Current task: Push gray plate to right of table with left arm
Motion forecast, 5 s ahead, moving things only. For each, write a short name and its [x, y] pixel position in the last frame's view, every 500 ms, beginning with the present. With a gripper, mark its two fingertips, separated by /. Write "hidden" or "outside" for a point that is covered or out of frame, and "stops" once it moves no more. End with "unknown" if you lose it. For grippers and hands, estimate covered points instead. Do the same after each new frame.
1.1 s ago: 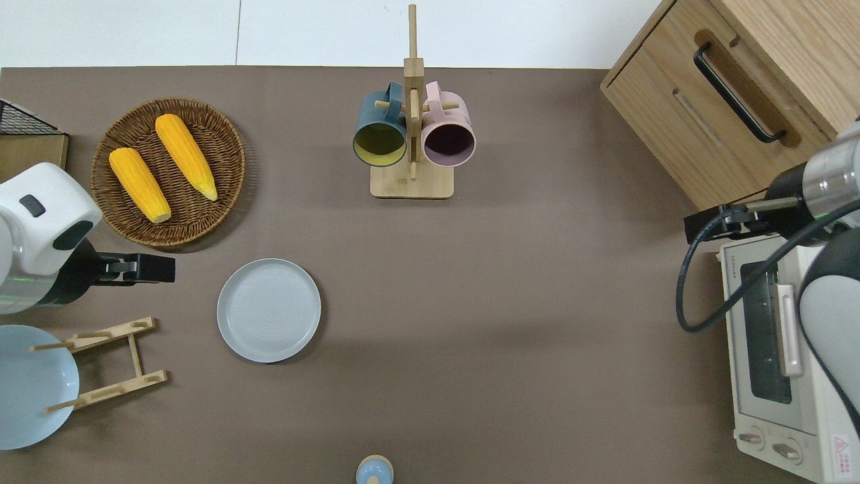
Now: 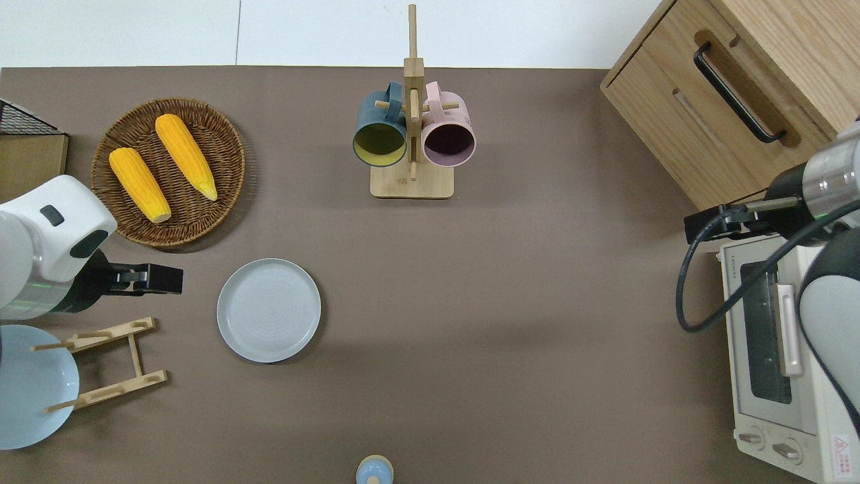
gray plate: [269, 311] [269, 311] [269, 311] [269, 311] [269, 311] [269, 312] [269, 315] [269, 317] [286, 320] [332, 325] [377, 327]
left gripper: [183, 273]/[181, 289] [202, 284]/[202, 298] [219, 295]/[219, 308] [234, 306]/[234, 318] [249, 317]/[249, 328] [253, 322]/[253, 333] [244, 322]/[244, 332] [241, 320]/[241, 331] [258, 320]/[258, 332] [307, 327]/[307, 338] [355, 330]/[356, 340]

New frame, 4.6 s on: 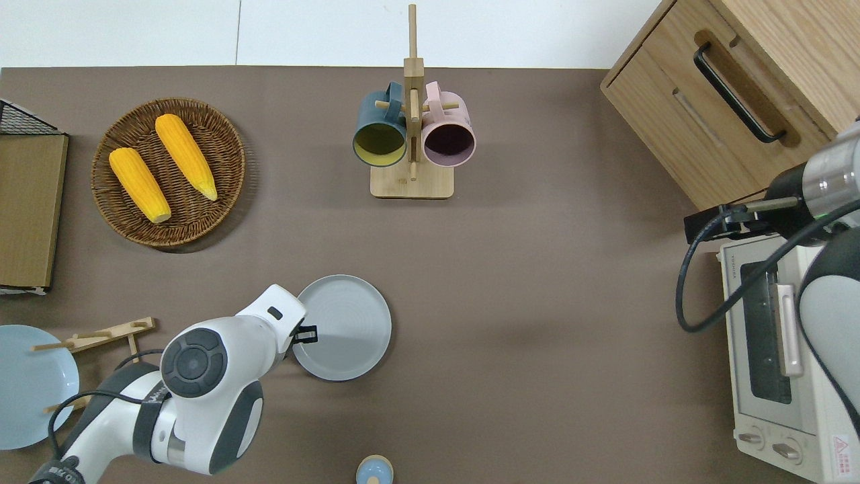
gray plate: [341, 327] [385, 328] [444, 326] [495, 323] [522, 323] [541, 322] [550, 321] stops
left gripper: [317, 328]/[317, 339] [365, 330]/[366, 341] [427, 331]/[429, 341] [480, 330]/[482, 339] [509, 330]/[511, 339] [530, 330]/[533, 340] [543, 329]/[547, 338] [543, 323]/[547, 333] [507, 308]/[511, 319] [445, 296]/[449, 307] [358, 290]/[360, 303]

